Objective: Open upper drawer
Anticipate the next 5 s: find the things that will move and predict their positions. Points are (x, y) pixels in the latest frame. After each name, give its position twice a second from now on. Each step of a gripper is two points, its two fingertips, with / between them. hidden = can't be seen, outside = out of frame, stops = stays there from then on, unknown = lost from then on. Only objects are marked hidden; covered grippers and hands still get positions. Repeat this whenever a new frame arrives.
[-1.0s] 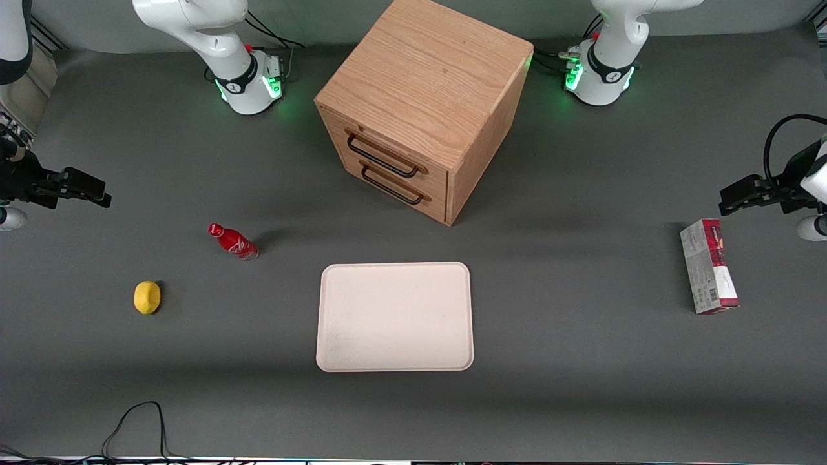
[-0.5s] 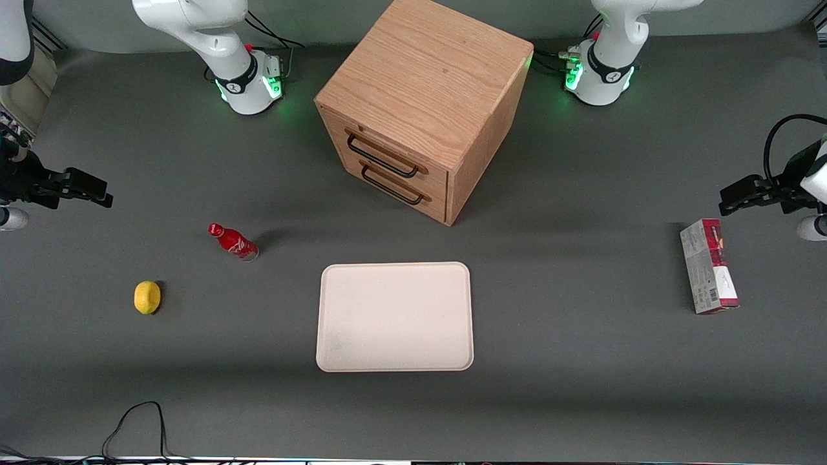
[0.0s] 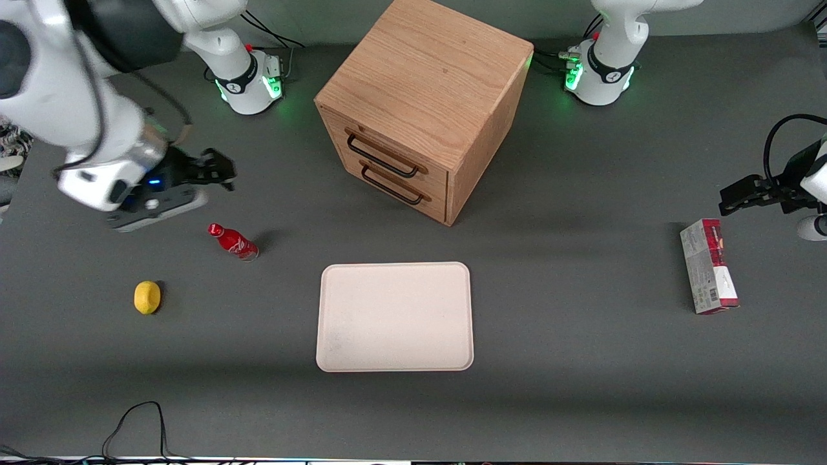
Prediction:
wooden upper drawer with black handle: (412, 111) (412, 111) (412, 111) (412, 111) (412, 111) (412, 111) (412, 111) (412, 111) (408, 118) (397, 134) (387, 149)
gripper: (179, 204)/(227, 187) (291, 180)/(330, 152) (324, 170)/(356, 138) (341, 162)/(369, 125) (348, 180)/(373, 145) (352, 187)/(375, 153) (356, 192)/(379, 159) (359, 196)/(381, 163) (354, 207)/(377, 174) (341, 222)/(364, 189) (325, 240)/(348, 206)

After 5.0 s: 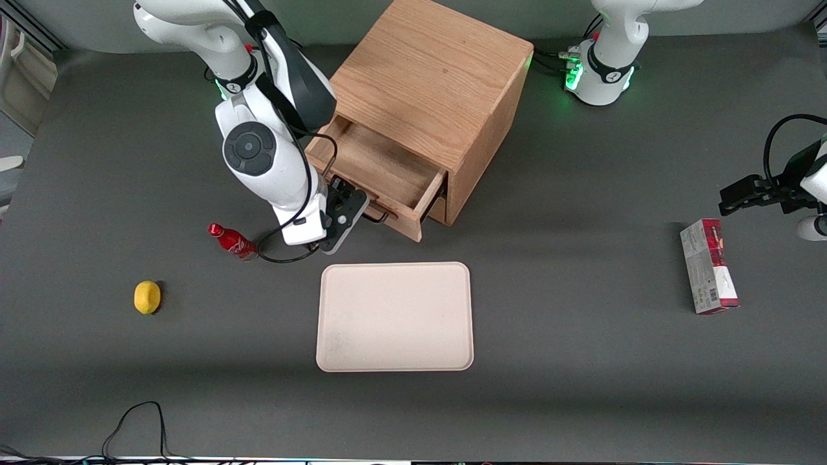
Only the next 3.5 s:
wooden upper drawer with black handle: (386, 150) (376, 166) (364, 184) (357, 194) stops
gripper: (325, 240)/(348, 206) (313, 259)/(338, 226) (296, 278)/(323, 245) (284, 291)/(312, 259) (267, 294)/(299, 259) (196, 277)/(244, 252) (116, 254)/(169, 242) (62, 240)/(113, 236)

